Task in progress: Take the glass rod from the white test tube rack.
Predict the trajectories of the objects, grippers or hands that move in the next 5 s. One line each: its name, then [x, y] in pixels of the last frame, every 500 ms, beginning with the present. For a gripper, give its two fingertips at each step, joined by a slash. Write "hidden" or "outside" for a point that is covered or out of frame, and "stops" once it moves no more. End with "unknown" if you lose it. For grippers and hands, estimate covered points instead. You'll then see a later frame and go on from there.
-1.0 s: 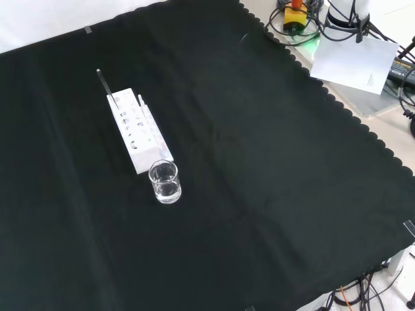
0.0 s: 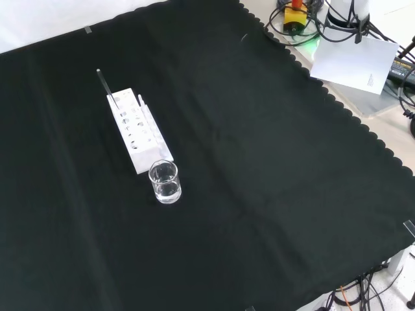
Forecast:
black and white robot gripper: outside outside outside outside outside outside [65, 65]/[108, 69] [71, 68]/[109, 71] [81, 72]/[111, 74] [91, 77]/[113, 77] [97, 79]/[113, 78]

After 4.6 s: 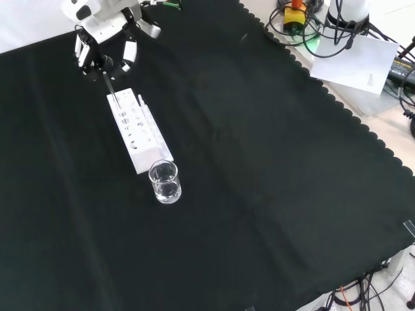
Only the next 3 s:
thin glass rod: [118, 103] [118, 103] [118, 100] [115, 85] [118, 73] [125, 64] [126, 59]
black and white robot gripper: [93, 78]/[113, 77] [98, 80]/[112, 78] [102, 78]/[112, 75] [101, 57]/[111, 56] [105, 42]/[115, 41] [112, 32]/[122, 30] [113, 24]/[124, 23]

